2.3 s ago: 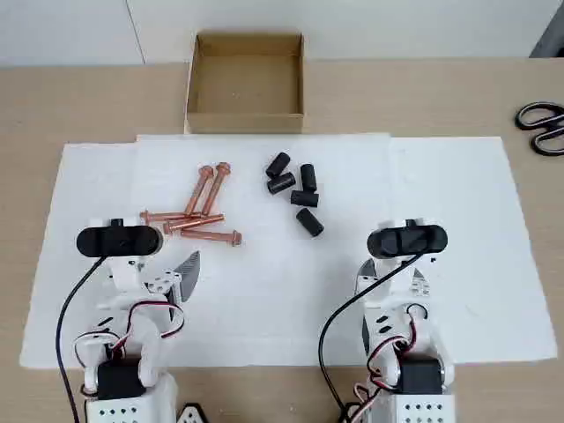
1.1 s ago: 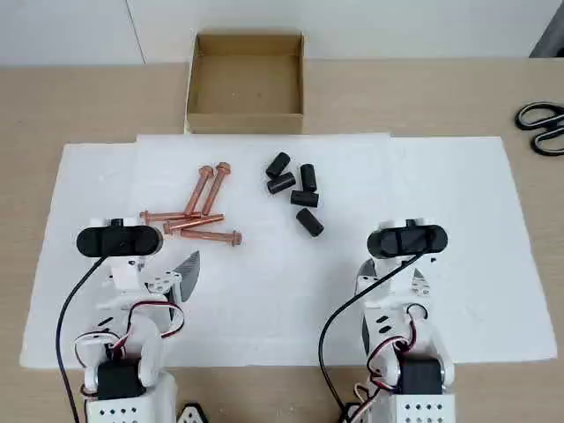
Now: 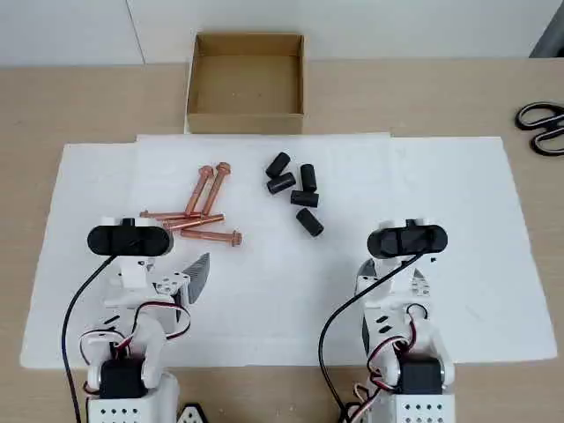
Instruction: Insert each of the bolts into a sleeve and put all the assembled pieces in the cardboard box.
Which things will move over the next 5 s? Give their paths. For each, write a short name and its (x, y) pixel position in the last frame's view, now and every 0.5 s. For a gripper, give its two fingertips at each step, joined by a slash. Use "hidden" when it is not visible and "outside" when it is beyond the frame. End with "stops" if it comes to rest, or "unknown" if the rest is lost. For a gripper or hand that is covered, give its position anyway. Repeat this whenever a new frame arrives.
left gripper: (145, 241)/(209, 253) (121, 241)/(182, 249) (97, 225)/(161, 229) (99, 208)/(161, 214) (127, 200)/(188, 210) (121, 197)/(182, 202) (107, 196)/(169, 194) (107, 196)/(168, 195) (110, 193)/(170, 194) (126, 182)/(182, 191) (160, 181)/(205, 190)
right gripper: (384, 244)/(397, 243) (421, 239)/(461, 231) (415, 198)/(459, 188) (342, 205)/(380, 194) (305, 213)/(341, 199) (299, 218)/(333, 203) (298, 222)/(327, 207) (301, 221)/(317, 210) (309, 206)/(326, 197) (320, 180)/(337, 173) (332, 173)/(351, 167)

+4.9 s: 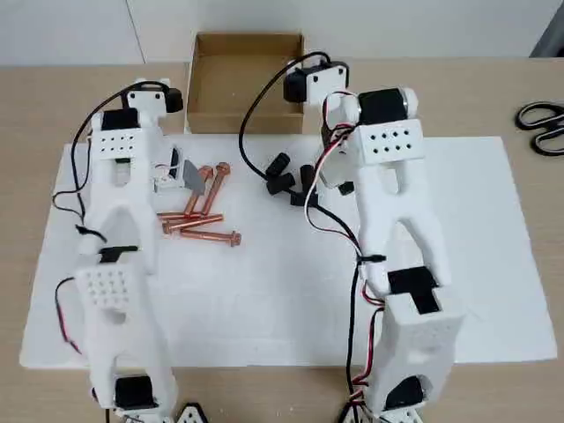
copper bolt: (198, 190) (198, 190) (198, 190) (198, 190) (194, 178) (184, 150) (178, 126) (187, 114) (195, 98) (197, 107) (189, 122)
left gripper: (157, 182)/(204, 191) (173, 179)/(209, 186) (186, 177)/(213, 182) (192, 177)/(211, 181) (191, 166)/(204, 168) (181, 137)/(193, 139) (174, 110)/(187, 113) (183, 93)/(197, 96) (192, 70)/(208, 73) (194, 87)/(213, 91) (184, 107)/(204, 110)
right gripper: (332, 173)/(351, 167) (333, 174)/(351, 168) (333, 175)/(352, 169) (333, 175)/(352, 169) (335, 174)/(353, 167) (338, 169)/(357, 162) (343, 164)/(362, 157) (351, 154)/(372, 146) (359, 145)/(380, 136) (369, 154)/(393, 145) (345, 183)/(366, 173)

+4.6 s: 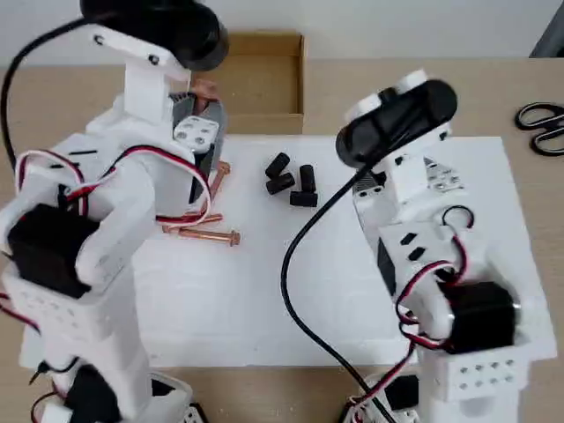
copper bolt: (197, 111) (187, 124) (191, 140) (214, 156) (246, 169) (262, 180) (264, 188) (268, 193) (270, 200) (271, 211) (271, 218)
left gripper: (194, 93)/(214, 98) (181, 110)/(202, 113) (186, 129)/(205, 128) (207, 149)/(227, 148) (237, 163)/(258, 163) (253, 174)/(275, 175) (256, 183)/(277, 184) (259, 188)/(280, 189) (262, 195)/(283, 197) (263, 207)/(282, 209) (262, 215)/(282, 217)
right gripper: (372, 156)/(397, 147) (338, 189)/(359, 180) (318, 211)/(337, 201) (297, 226)/(316, 217) (278, 240)/(296, 230) (273, 244)/(291, 234) stops

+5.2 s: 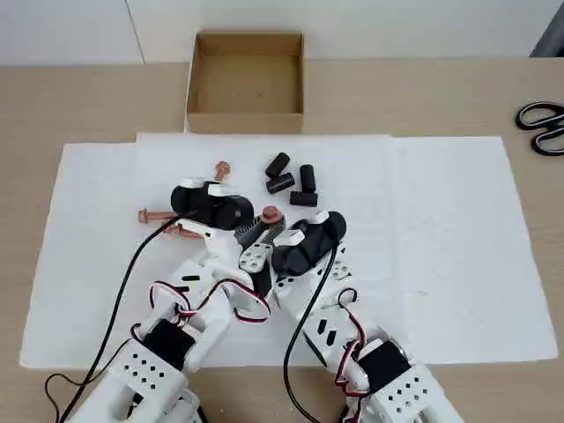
copper bolt: (271, 219) (269, 225) (270, 228) (272, 231) (275, 237) (277, 242) hidden hidden hidden hidden hidden
left gripper: (262, 217)/(282, 219) (260, 222)/(280, 225) (261, 225)/(286, 231) (255, 224)/(284, 231) (224, 207)/(257, 208) (187, 197)/(223, 193) (126, 212)/(168, 213) (102, 219)/(145, 221) stops
right gripper: (271, 244)/(289, 234) (270, 245)/(287, 234) (270, 245)/(287, 235) (270, 246)/(287, 235) (270, 246)/(288, 235) (276, 231)/(295, 220) (304, 150)/(323, 141) (291, 75)/(308, 68) (270, 58)/(286, 52) (266, 64)/(293, 55) (273, 45)/(321, 30)

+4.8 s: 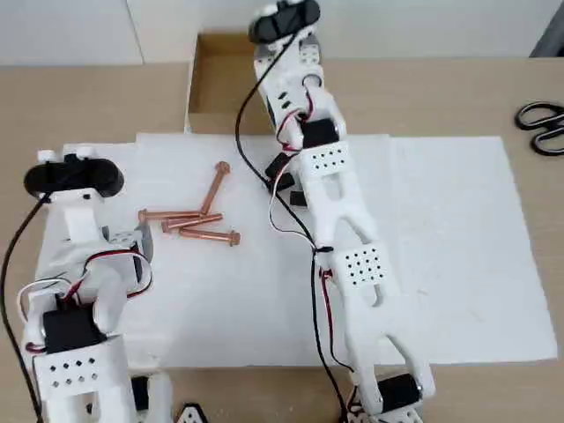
left gripper: (102, 219)/(145, 221) (102, 219)/(145, 221) (103, 220)/(146, 223) (104, 223)/(147, 226) (107, 231)/(151, 234) (111, 239)/(154, 243) stops
right gripper: (263, 48)/(306, 34) (288, 39)/(343, 24) (311, 61)/(369, 47) (327, 119)/(376, 109) (322, 150)/(365, 141) (294, 163)/(334, 154) (294, 171)/(325, 165) (298, 176)/(320, 172) (309, 168)/(328, 165) (320, 158)/(336, 155) (328, 181)/(345, 178)

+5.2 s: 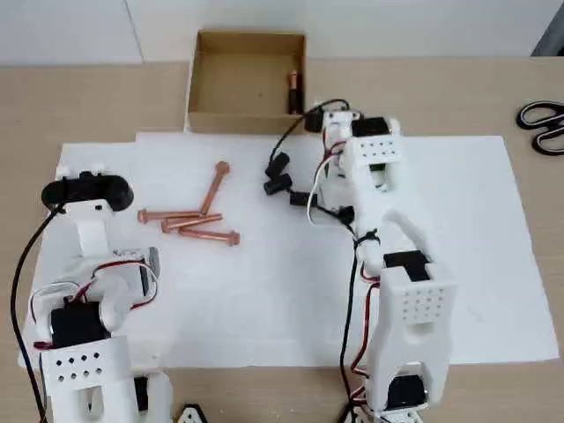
copper bolt: (215, 188) (215, 188) (215, 188) (215, 188) (215, 188) (215, 188) (215, 188) (215, 188) (215, 187) (214, 181) (209, 165)
left gripper: (112, 241)/(155, 247) (112, 241)/(155, 247) (112, 241)/(155, 247) (122, 231)/(164, 237) (139, 213)/(178, 222) (159, 197)/(194, 207) (182, 186)/(213, 195) (198, 178)/(225, 186) (207, 175)/(227, 180) (211, 167)/(224, 171) (206, 152)/(219, 155)
right gripper: (332, 200)/(349, 197) (332, 204)/(349, 202) (328, 205)/(345, 202) (331, 200)/(349, 196) (340, 190)/(358, 187) (345, 184)/(363, 182) stops

